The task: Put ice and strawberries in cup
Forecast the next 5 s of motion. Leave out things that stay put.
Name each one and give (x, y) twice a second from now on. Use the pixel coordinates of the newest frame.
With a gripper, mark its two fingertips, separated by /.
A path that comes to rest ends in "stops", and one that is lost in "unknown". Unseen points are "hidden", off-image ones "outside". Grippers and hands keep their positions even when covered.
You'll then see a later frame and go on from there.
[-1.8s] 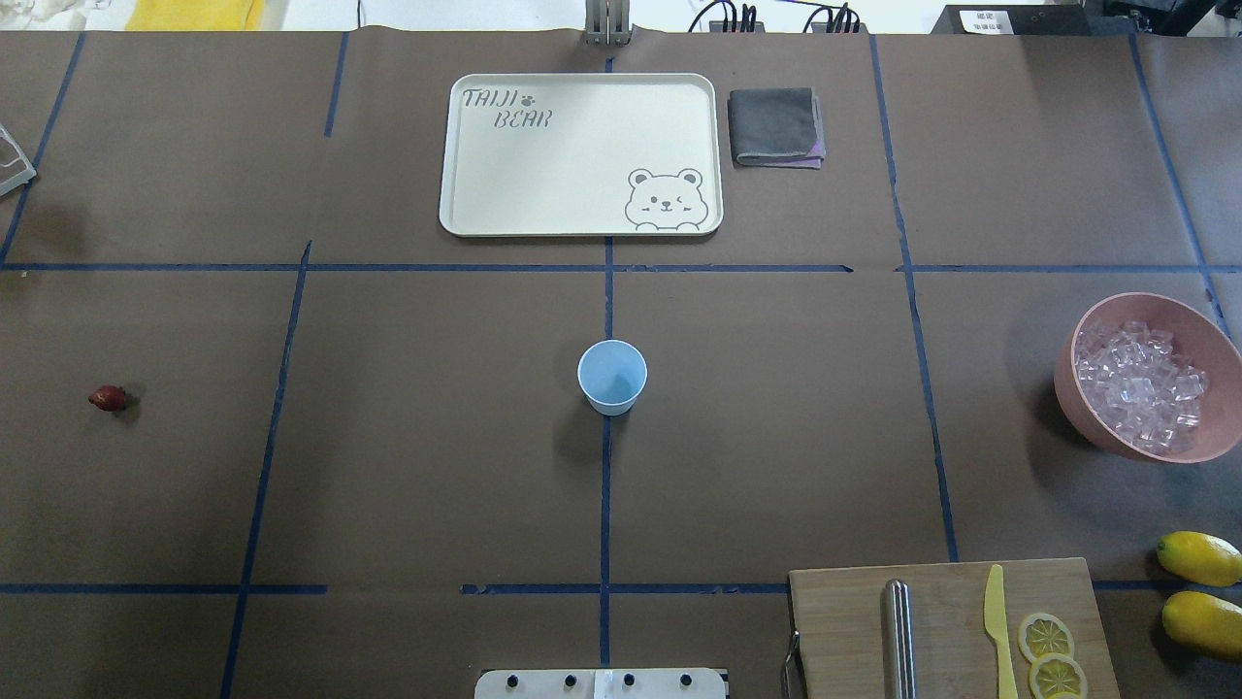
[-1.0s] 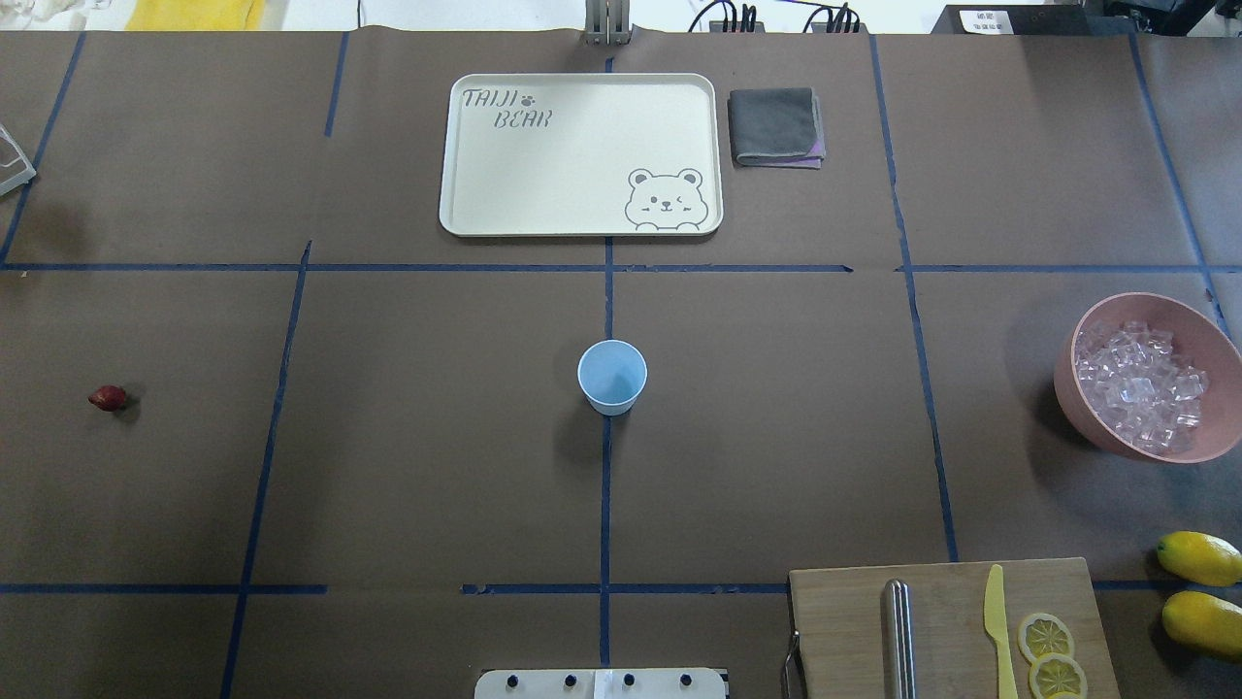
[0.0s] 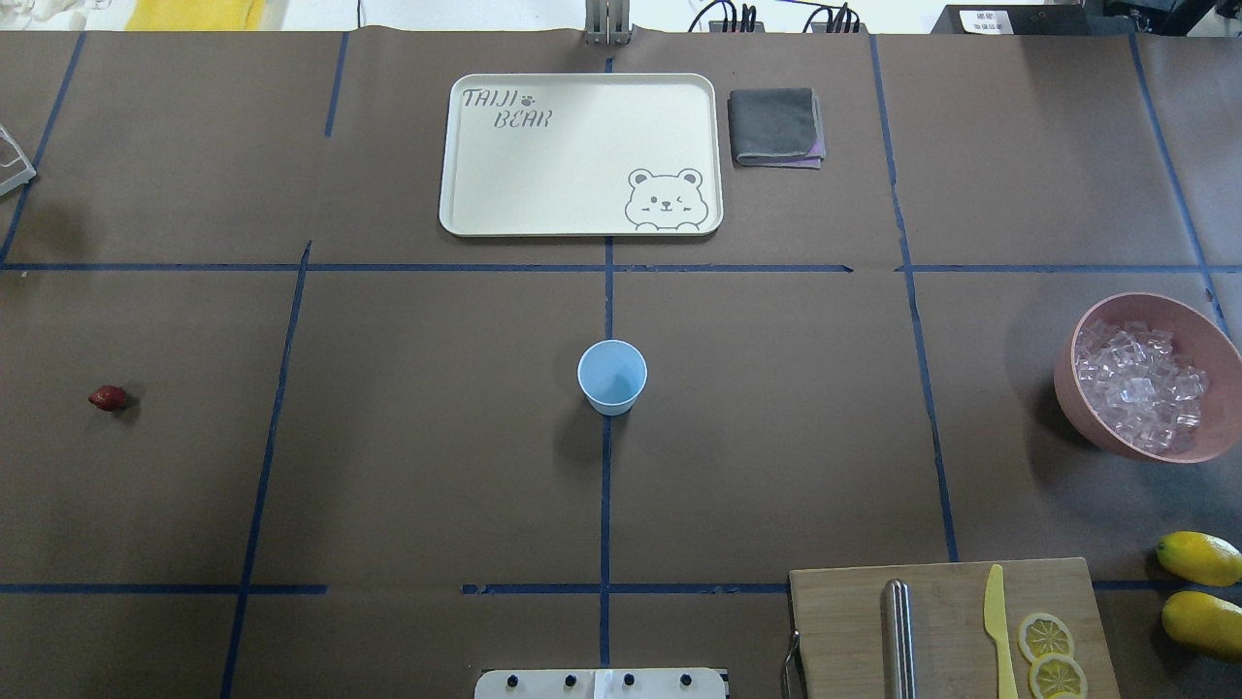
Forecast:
clear ice cube: (1168, 394) (1168, 394) (1168, 394) (1168, 394) (1168, 394) (1168, 394) (1168, 394) (1170, 387) (1176, 367) (1181, 346) (1075, 340)
robot's right gripper: outside (1229, 360)/outside (1201, 389)/outside (1183, 400)/(1238, 386) (1171, 396)/(1225, 382) (1164, 391)/(1214, 378) (1162, 393)/(1210, 380) (1167, 395)/(1204, 385) (1174, 390)/(1190, 386) (1190, 349)/(1207, 344) (1047, 281)/(1065, 280)

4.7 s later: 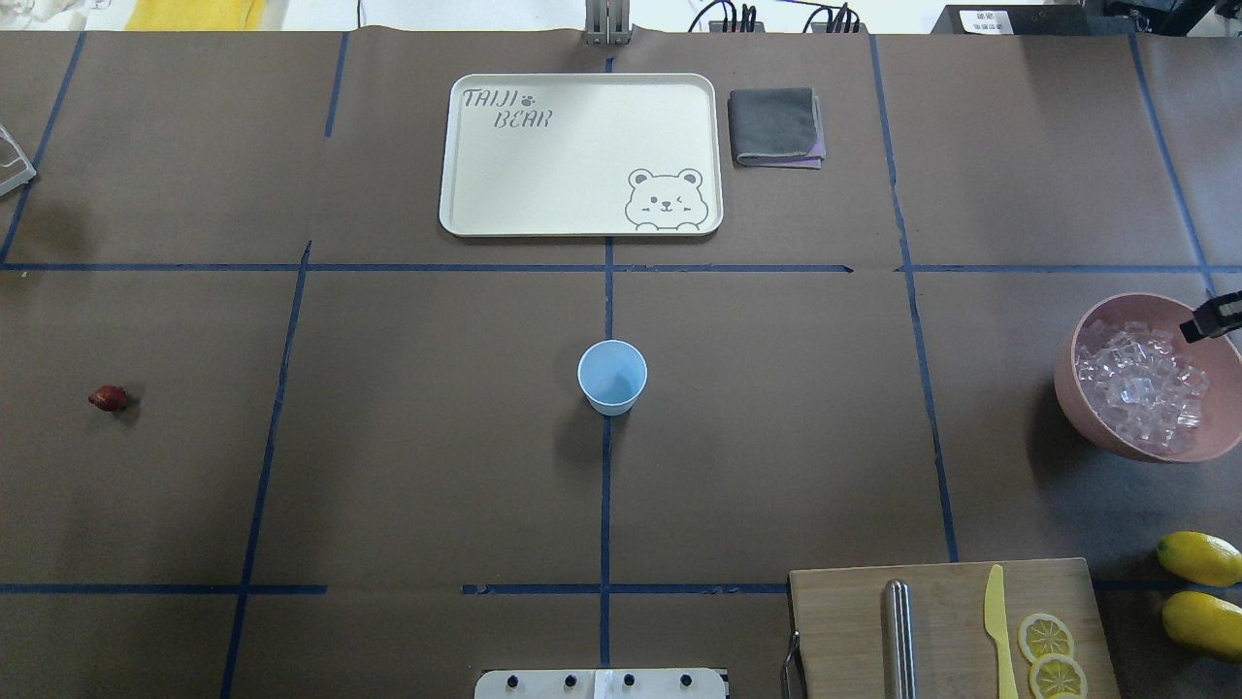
clear ice cube: (1184, 338) (998, 342) (812, 347) (626, 351) (614, 363) (612, 375) (609, 385) stops
robot's right gripper: (1162, 314)/(1180, 310) (929, 281)/(947, 283) (692, 304)/(710, 308) (608, 344)/(626, 349) (606, 364)/(624, 368) (605, 359)/(631, 365) (595, 345)/(642, 357) (736, 269)/(783, 285) (984, 288)/(1032, 298) (1114, 332)/(1164, 335) (1121, 350)/(1173, 354)

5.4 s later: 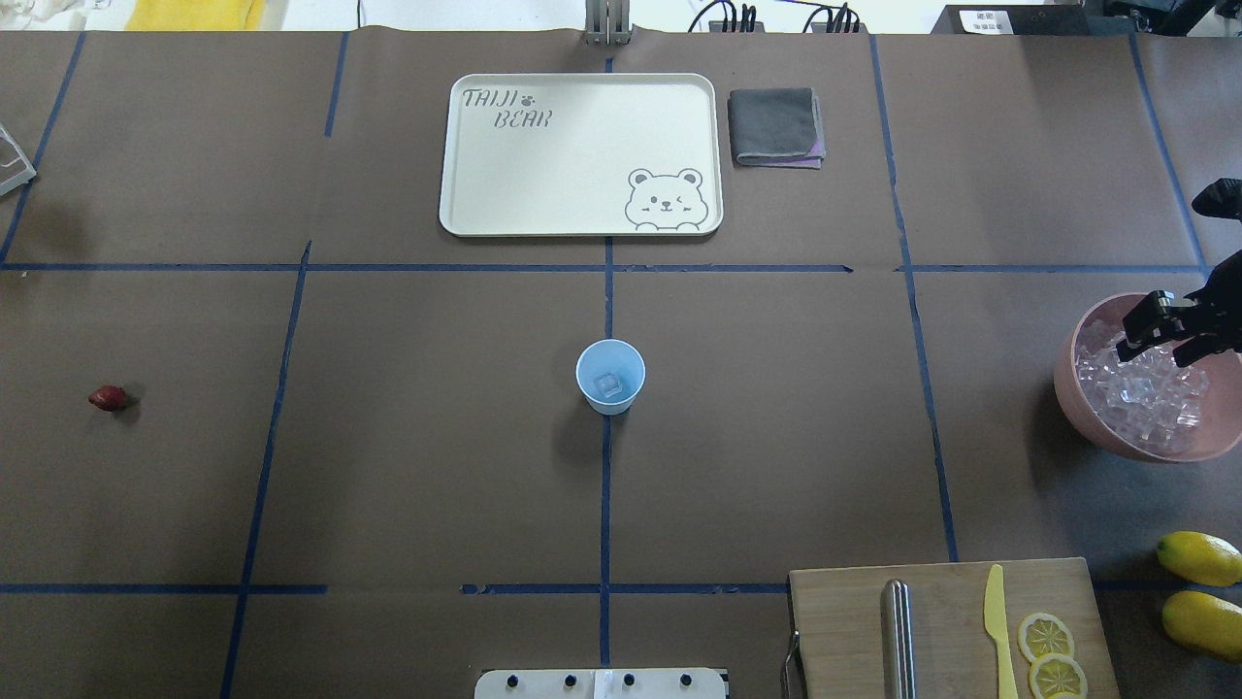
clear ice cube: (1133, 390) (1133, 390) (1133, 390) (1133, 390) (1133, 390) (1135, 392) (1115, 372) (1012, 333) (802, 303) (627, 343) (612, 366)
robot's right gripper: (1120, 356)/(1173, 360) (1107, 370)/(1162, 374) (1101, 379)/(1154, 383) (1106, 384)/(1154, 388) (1112, 389)/(1156, 392) (1119, 391)/(1146, 393) (1115, 381)/(1135, 383) (1012, 309)/(1032, 315) (758, 287)/(779, 296) (615, 342)/(635, 350) (597, 361)/(617, 370)

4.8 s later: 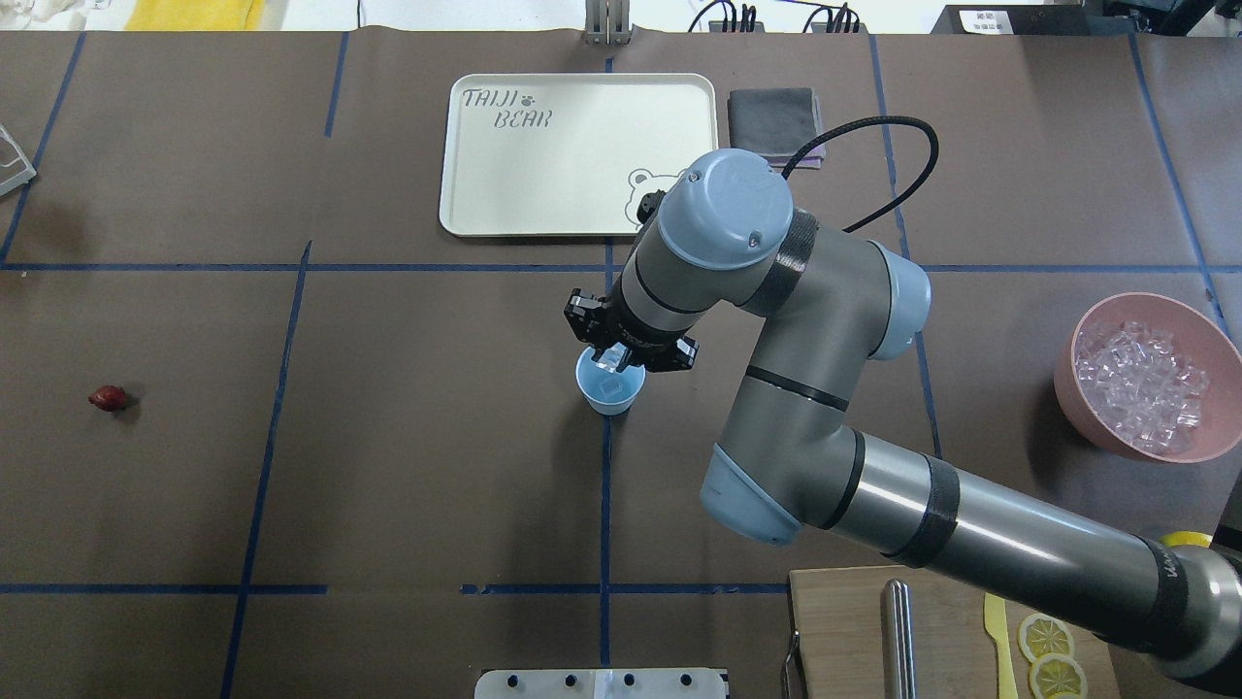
clear ice cube: (1116, 365) (1116, 365) hidden hidden (1116, 365) (1116, 365) (1116, 365) (1116, 365) (1116, 365) (1101, 342) (1074, 311)
robot's right gripper: (599, 357)/(618, 365) (591, 358)/(628, 374) (667, 287)/(714, 312) (875, 237)/(929, 265) (1066, 307)/(1129, 307) (1127, 336)/(1183, 312) (1102, 356)/(1150, 329) (1103, 366)/(1147, 341) (1116, 371)/(1147, 354) (1117, 364)/(1132, 356) (1066, 319)/(1082, 312)

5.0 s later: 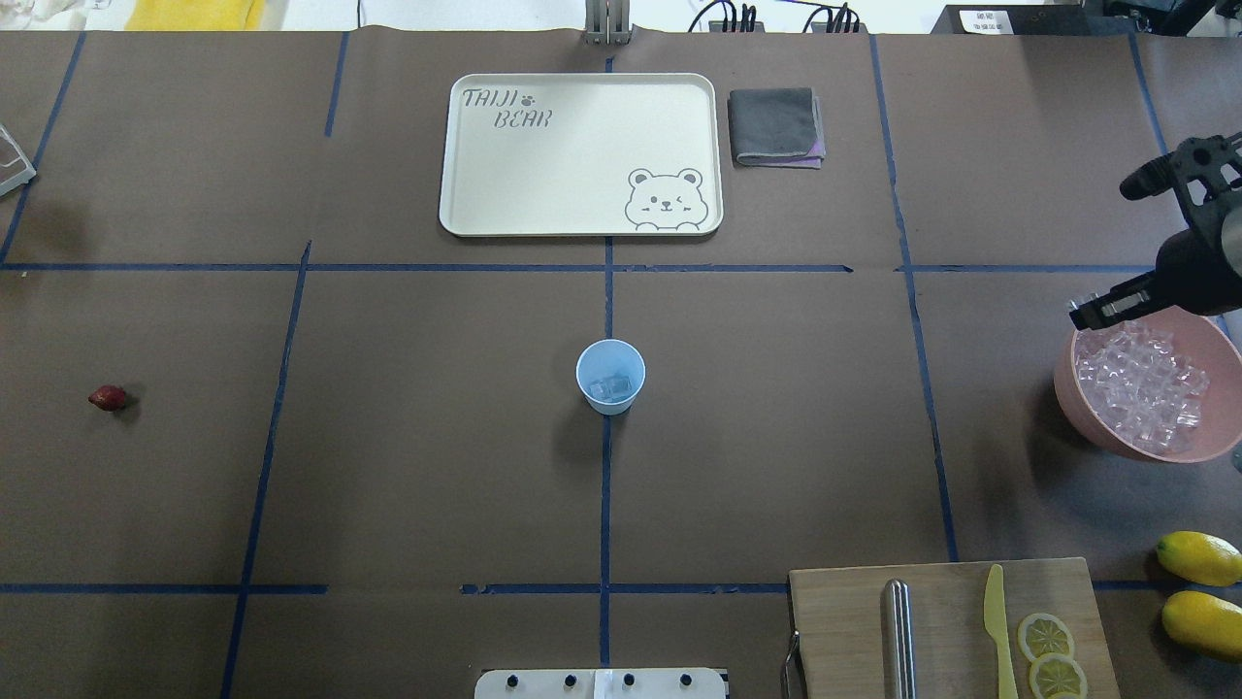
clear ice cube: (1081, 311) (855, 309) hidden hidden (602, 377) stops
robot's left gripper: outside outside outside outside outside outside outside outside/(73, 363) (66, 399)/(138, 396) (74, 404)/(138, 401) (75, 405)/(138, 402)
robot's right gripper: (1070, 321)/(1086, 314) (836, 313)/(854, 313) (636, 346)/(654, 350) (602, 372)/(620, 375) (599, 372)/(630, 377) (593, 367)/(643, 377) (653, 301)/(707, 316) (834, 192)/(909, 222) (874, 183)/(950, 211) stops

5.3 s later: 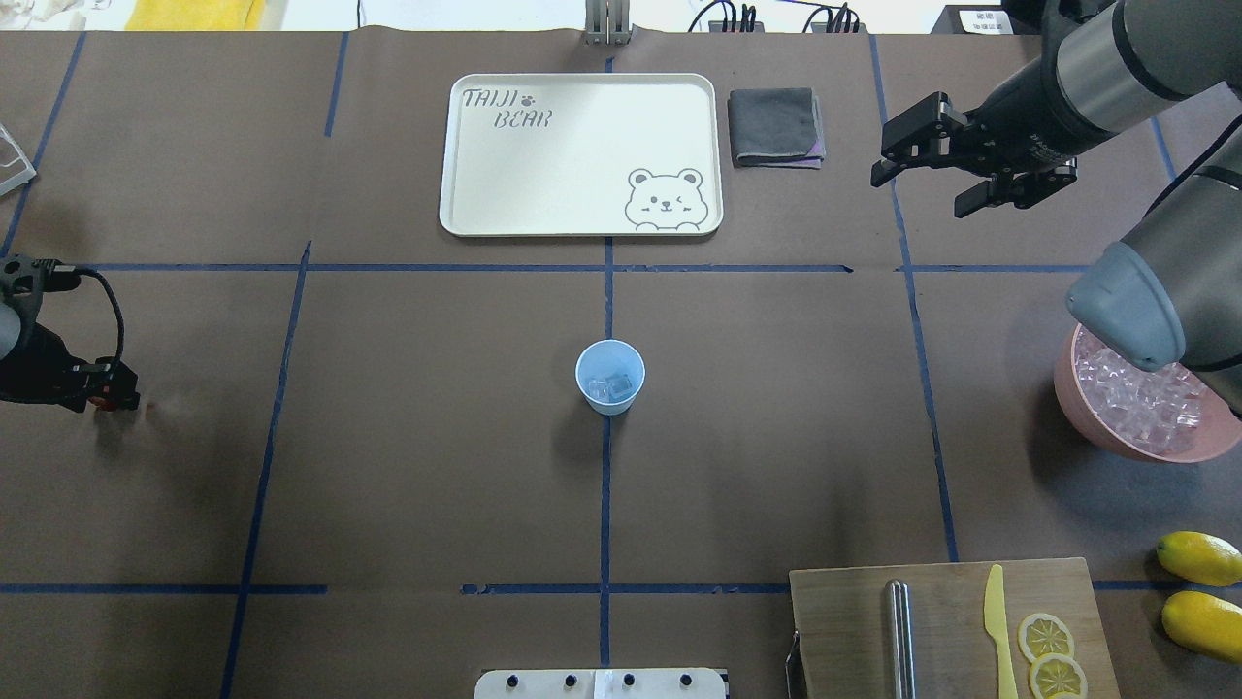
red strawberry: (109, 398) (109, 395) (212, 343) (423, 320) (569, 325) (592, 346) (602, 364) (607, 373) stops
robot's left gripper: (79, 405)/(135, 403) (101, 403)/(125, 403) (194, 344)/(218, 341) (418, 326)/(443, 320) (563, 330)/(589, 324) (584, 355)/(610, 349) (584, 363)/(616, 356) (514, 337)/(578, 323) (262, 263)/(332, 275) outside outside
robot's right gripper: (874, 181)/(950, 209) (875, 179)/(951, 207) (887, 173)/(963, 202) (901, 170)/(977, 199) (905, 171)/(981, 200) (907, 172)/(983, 200) (908, 173)/(984, 202) (951, 171)/(1027, 196) (1111, 179)/(1191, 179) outside outside

